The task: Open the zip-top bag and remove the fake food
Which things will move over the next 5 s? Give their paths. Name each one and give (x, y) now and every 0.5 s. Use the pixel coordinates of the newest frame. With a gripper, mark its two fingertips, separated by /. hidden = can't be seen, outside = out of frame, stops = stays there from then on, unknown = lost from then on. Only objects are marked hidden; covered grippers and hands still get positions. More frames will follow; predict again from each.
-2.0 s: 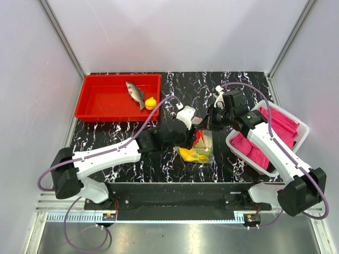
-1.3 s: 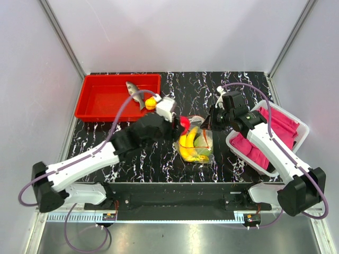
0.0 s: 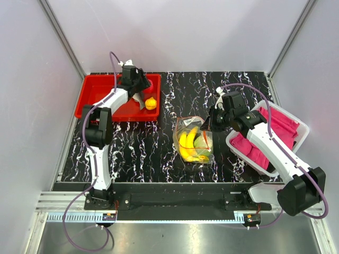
clear zip-top bag with orange zipper: (194, 140) (194, 140) (194, 140) (194, 141) (195, 143) (196, 144) (196, 144) (196, 143) (197, 138) (196, 134) (195, 131)
yellow fake banana bunch: (191, 145) (191, 145) (191, 145) (191, 145) (191, 146) (191, 146) (191, 146) (191, 142) (192, 135) (190, 132) (189, 130)
green fake cabbage: (203, 145) (203, 145) (203, 145) (203, 145) (203, 146) (204, 147) (204, 148) (204, 147) (203, 144) (200, 139) (197, 134)
robot's left gripper: (141, 87)/(149, 83) (136, 90)/(147, 85) (176, 123)/(182, 124) (188, 138)/(194, 139) (183, 141)/(190, 141) (186, 142)/(194, 142) (190, 141)/(194, 141) (187, 138)/(192, 139) (189, 129)/(194, 129) (184, 127)/(189, 128) (182, 124)/(187, 124)
robot's right gripper: (201, 128)/(201, 128) (201, 129)/(201, 129) (199, 127)/(199, 127) (198, 127)/(198, 127) (198, 130)/(198, 130) (198, 132)/(198, 132) (199, 135)/(199, 135) (201, 136)/(201, 136) (200, 137)/(200, 137) (208, 139)/(208, 139) (208, 140)/(208, 140)

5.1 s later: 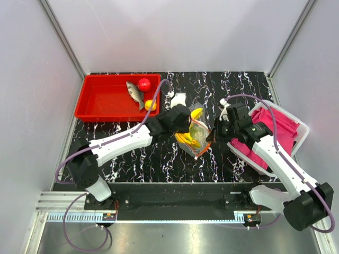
clear zip-top bag with orange zipper: (194, 131) (194, 131) (194, 131) (195, 129) (198, 125) (201, 120) (200, 121) (198, 121) (196, 122) (194, 123) (192, 123)
yellow fake banana bunch: (189, 130) (192, 136) (191, 142) (190, 145) (188, 151) (184, 155) (158, 126) (137, 105) (127, 103) (124, 103) (123, 102)
green fake cabbage: (197, 134) (198, 132) (196, 133) (196, 131) (197, 129) (197, 128) (197, 128) (196, 127) stops
robot's left gripper: (183, 124)/(188, 124) (186, 132)/(191, 132) (188, 140)/(192, 140) (189, 140)/(193, 138) (189, 152)/(192, 152) (175, 152)/(179, 152) (150, 130)/(155, 130) (130, 108)/(134, 105) (118, 103)/(121, 100) (116, 106)/(122, 101) (125, 101)/(139, 92)
robot's right gripper: (207, 140)/(207, 140) (208, 138)/(208, 138) (210, 136)/(210, 136) (209, 135)/(209, 135) (213, 130)/(213, 130) (218, 123)/(218, 123) (218, 123)/(218, 123) (213, 123)/(213, 123) (209, 123)/(209, 123) (209, 125)/(209, 125) (207, 126)/(207, 126)

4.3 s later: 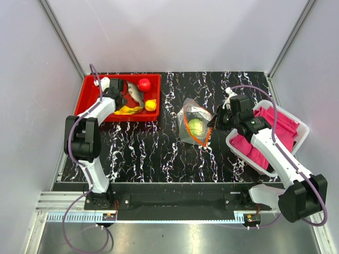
clear zip-top bag with orange zipper: (194, 122) (193, 123) (191, 124) (191, 128) (190, 131) (184, 136) (176, 143) (177, 145) (178, 146) (180, 146) (183, 147)
green fake cabbage: (195, 127) (194, 127) (193, 128) (193, 134) (191, 137) (185, 143) (177, 152) (177, 152) (177, 152) (177, 152) (181, 151)
robot's left gripper: (117, 106)/(121, 103) (114, 106)/(127, 95) (168, 116)/(177, 116) (192, 131)/(195, 132) (193, 129)/(194, 129) (181, 127)/(183, 127) (180, 133)/(183, 134) (179, 137)/(181, 137) (178, 141)/(184, 143) (176, 143)/(190, 148) (184, 142)/(198, 146)
robot's right gripper: (209, 125)/(209, 125) (208, 125)/(208, 125) (203, 127)/(203, 127) (197, 125)/(197, 125) (197, 127)/(197, 127) (185, 129)/(185, 129) (186, 136)/(186, 136) (189, 136)/(189, 136) (191, 137)/(191, 137) (192, 138)/(192, 138) (196, 141)/(196, 141)

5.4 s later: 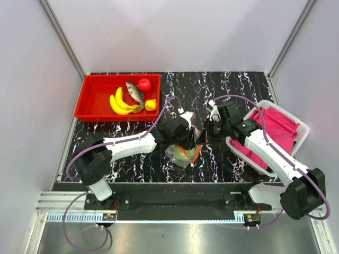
clear zip-top bag with orange zipper: (184, 147) (180, 148) (175, 147) (174, 146) (175, 145) (176, 145) (176, 146) (176, 148) (177, 150) (177, 152) (174, 152)
green fake cabbage: (184, 151) (177, 152) (168, 152) (167, 154) (168, 155) (171, 156) (174, 156) (175, 157) (177, 158) (175, 158) (171, 154)
robot's left gripper: (189, 144)/(194, 146) (182, 146)/(182, 146) (178, 143)/(178, 143) (177, 142)/(177, 142) (178, 142)/(178, 142) (176, 143)/(178, 144) (171, 144)/(182, 147) (172, 146)/(183, 150) (172, 150)/(186, 156) (179, 151)/(185, 154) (172, 144)/(175, 145)
robot's right gripper: (197, 143)/(197, 143) (197, 143)/(197, 143) (197, 140)/(197, 140) (196, 138)/(196, 138) (195, 137)/(195, 137) (196, 137)/(196, 137) (191, 139)/(191, 139) (190, 139)/(190, 139) (191, 143)/(191, 143) stops

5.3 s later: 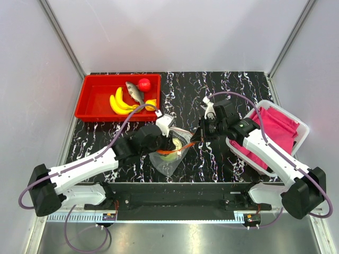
clear zip-top bag with orange zipper: (171, 150) (172, 146) (175, 138) (172, 134) (168, 131) (167, 124) (170, 116) (170, 126) (170, 135) (169, 132) (168, 125)
green fake cabbage: (170, 149) (169, 143) (176, 133) (177, 131) (176, 132) (176, 134) (179, 136) (179, 133) (179, 130) (177, 126) (176, 124)
robot's left gripper: (171, 144)/(174, 146) (168, 139)/(173, 142) (173, 127)/(180, 127) (174, 125)/(181, 122) (169, 130)/(175, 128) (172, 129)/(178, 132) (177, 133)/(181, 138) (176, 130)/(181, 134) (173, 125)/(179, 123) (171, 120)/(177, 119) (169, 116)/(174, 114)
robot's right gripper: (192, 140)/(192, 140) (190, 136)/(190, 136) (189, 135)/(189, 135) (190, 133)/(190, 133) (186, 134)/(186, 134) (187, 134)/(187, 134) (189, 137)/(189, 137) (192, 132)/(192, 132) (193, 127)/(193, 127) (191, 127)/(191, 127) (188, 130)/(188, 130)

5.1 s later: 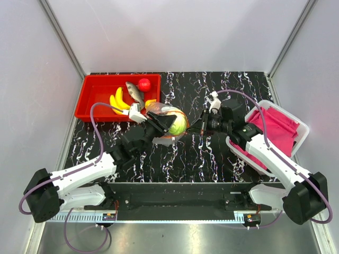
clear zip-top bag with orange zipper: (167, 124) (167, 129) (169, 120) (181, 110) (185, 113) (185, 117) (185, 107) (205, 121) (205, 123) (203, 125) (202, 125)
yellow fake banana bunch: (123, 102) (123, 102) (123, 102) (123, 102) (123, 102) (123, 102) (123, 102) (123, 102) (123, 102) (118, 102) (116, 102)
green fake cabbage: (175, 123) (175, 128) (175, 124) (184, 120) (186, 118) (186, 122) (187, 130) (184, 140) (143, 116) (104, 106) (96, 103)
small yellow fake pepper: (150, 105) (150, 105) (150, 105) (150, 105) (150, 105) (150, 105) (150, 105) (150, 105) (150, 105) (144, 106) (141, 106)
robot's left gripper: (170, 118)/(174, 115) (170, 127)/(172, 121) (171, 121)/(171, 117) (181, 111)/(179, 107) (181, 114)/(179, 109) (184, 117)/(183, 112) (185, 126)/(184, 121) (182, 137)/(186, 134) (139, 111)/(145, 108) (95, 105)/(99, 99) (86, 106)/(93, 95)
robot's right gripper: (188, 130)/(188, 130) (189, 129)/(189, 129) (188, 123)/(188, 123) (191, 138)/(201, 139) (188, 134)/(198, 132) (185, 138)/(191, 133) (196, 128)/(196, 128) (204, 129)/(204, 129) (204, 134)/(204, 134) (202, 135)/(202, 135) (201, 135)/(201, 135)

